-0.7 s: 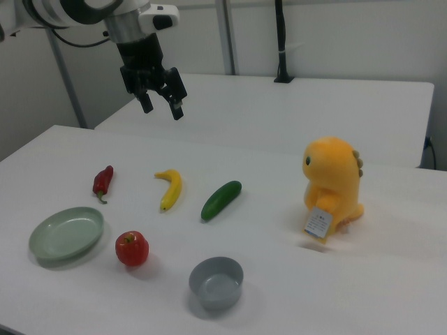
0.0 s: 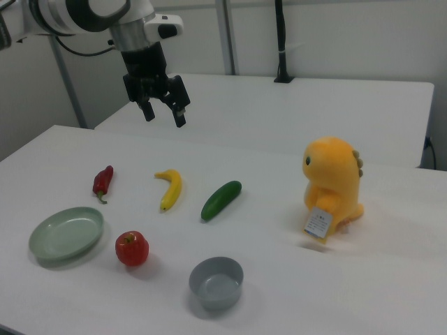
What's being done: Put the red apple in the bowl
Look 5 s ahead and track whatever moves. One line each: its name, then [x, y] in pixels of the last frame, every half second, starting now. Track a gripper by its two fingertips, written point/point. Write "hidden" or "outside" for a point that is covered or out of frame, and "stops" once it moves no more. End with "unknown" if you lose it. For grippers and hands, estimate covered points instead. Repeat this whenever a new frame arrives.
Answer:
red apple: [132, 248] [132, 248] [132, 248] [132, 248] [132, 248] [132, 248] [132, 248] [132, 248] [132, 248] [131, 248] [129, 235]
gripper: [180, 126]/[152, 121] [170, 128]/[141, 122] [156, 141]/[126, 132] [117, 173]/[86, 165] [104, 199]/[71, 194] [123, 214]/[92, 209] [133, 228]/[103, 223] [139, 235]/[109, 229] [144, 242]/[114, 237] [139, 248]/[115, 243] [138, 247]/[116, 243]

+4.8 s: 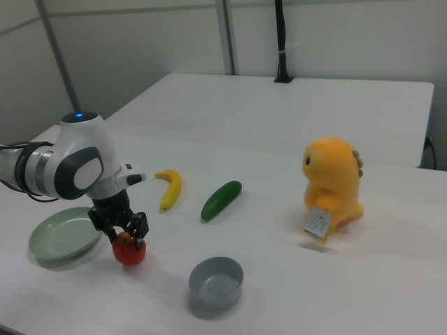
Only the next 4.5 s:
red apple: [129, 248] [129, 217] [128, 186] [150, 198] [180, 226] [210, 253] [218, 270] [219, 278] stops
gripper: [138, 247]/[116, 243] [138, 237]/[115, 233] [135, 184]/[112, 179] [162, 181]/[135, 174] [208, 214]/[178, 207] [228, 253]/[200, 246] [231, 277]/[204, 271] [236, 272]/[200, 264] [211, 185]/[178, 177] [157, 146]/[131, 135]

